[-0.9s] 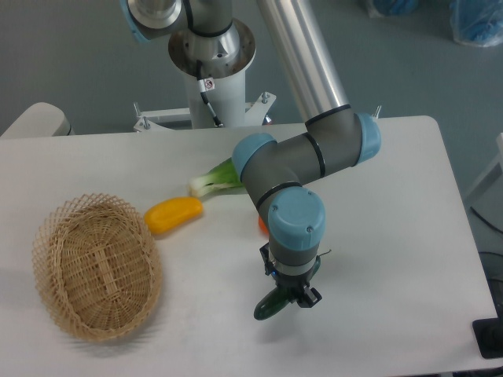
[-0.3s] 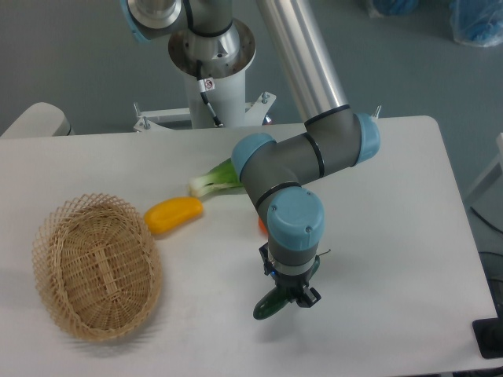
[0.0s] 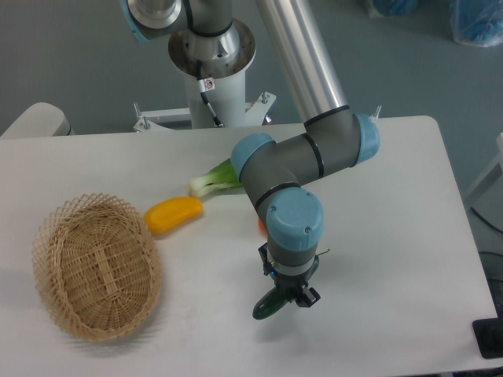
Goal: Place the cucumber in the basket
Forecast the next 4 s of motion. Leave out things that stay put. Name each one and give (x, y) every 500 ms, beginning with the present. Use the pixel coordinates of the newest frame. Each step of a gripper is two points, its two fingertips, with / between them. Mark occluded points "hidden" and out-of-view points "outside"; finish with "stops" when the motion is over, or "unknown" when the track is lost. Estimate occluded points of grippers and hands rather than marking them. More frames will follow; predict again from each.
dark green cucumber: (286, 287) (260, 278) (206, 263) (143, 250) (103, 251) (94, 262) stops
robot gripper: (297, 300)/(281, 283) (270, 290)/(254, 273) (216, 274)/(199, 257) (151, 260)/(135, 244) (111, 258)/(96, 243) (109, 270)/(84, 249) (150, 280)/(114, 250) (236, 293)/(200, 261) (311, 306)/(276, 270)

